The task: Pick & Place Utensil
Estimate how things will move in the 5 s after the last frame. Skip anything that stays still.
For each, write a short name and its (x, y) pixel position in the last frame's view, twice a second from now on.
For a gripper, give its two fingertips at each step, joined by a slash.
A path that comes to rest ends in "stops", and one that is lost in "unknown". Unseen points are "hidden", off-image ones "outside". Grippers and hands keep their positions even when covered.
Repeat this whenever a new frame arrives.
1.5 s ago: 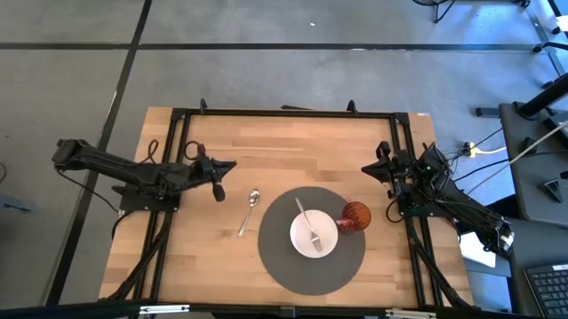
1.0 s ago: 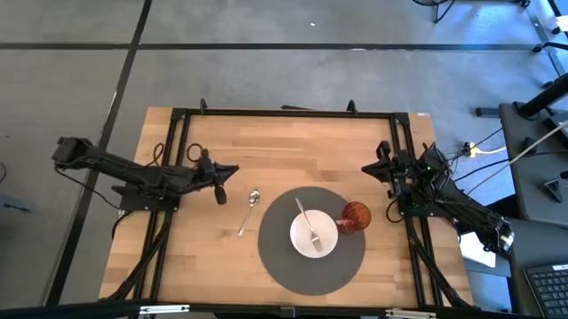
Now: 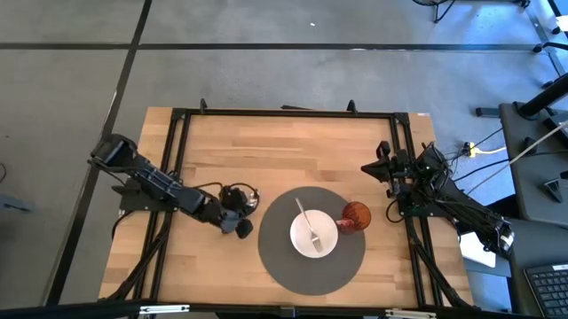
metal spoon: (249, 212) (249, 212) (249, 212) (249, 212) (252, 212) (263, 213) (278, 218) (295, 225) (308, 231) stops
robot's left gripper: (255, 209)/(255, 209) (253, 209)/(253, 209) (252, 206)/(253, 206) (248, 208)/(252, 213) (247, 208)/(249, 211) (256, 201)/(256, 202) (293, 216)/(293, 216) (307, 229)/(307, 230) (307, 226)/(307, 231) (294, 200)/(294, 202) (259, 191)/(259, 191)

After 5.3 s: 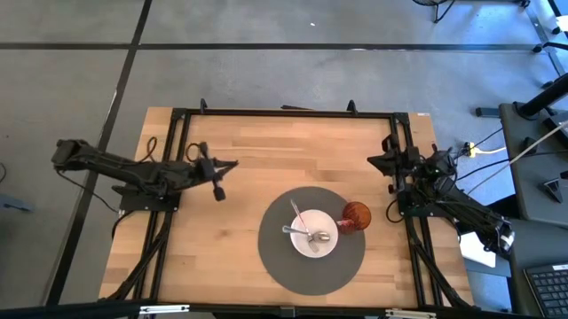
robot's left gripper: (240, 163)/(240, 163) (223, 141)/(223, 141) (225, 145)/(225, 145) (226, 149)/(226, 149) (227, 163)/(227, 163) (230, 172)/(230, 172) (218, 175)/(218, 175) (216, 175)/(216, 175) (222, 175)/(222, 175) (227, 172)/(227, 172) (228, 174)/(228, 174)
robot's right gripper: (369, 160)/(369, 160) (362, 156)/(362, 156) (351, 186)/(351, 186) (370, 197)/(370, 197) (367, 202)/(367, 202) (362, 186)/(362, 186) (365, 183)/(365, 183) (364, 187)/(364, 187) (359, 185)/(359, 185) stops

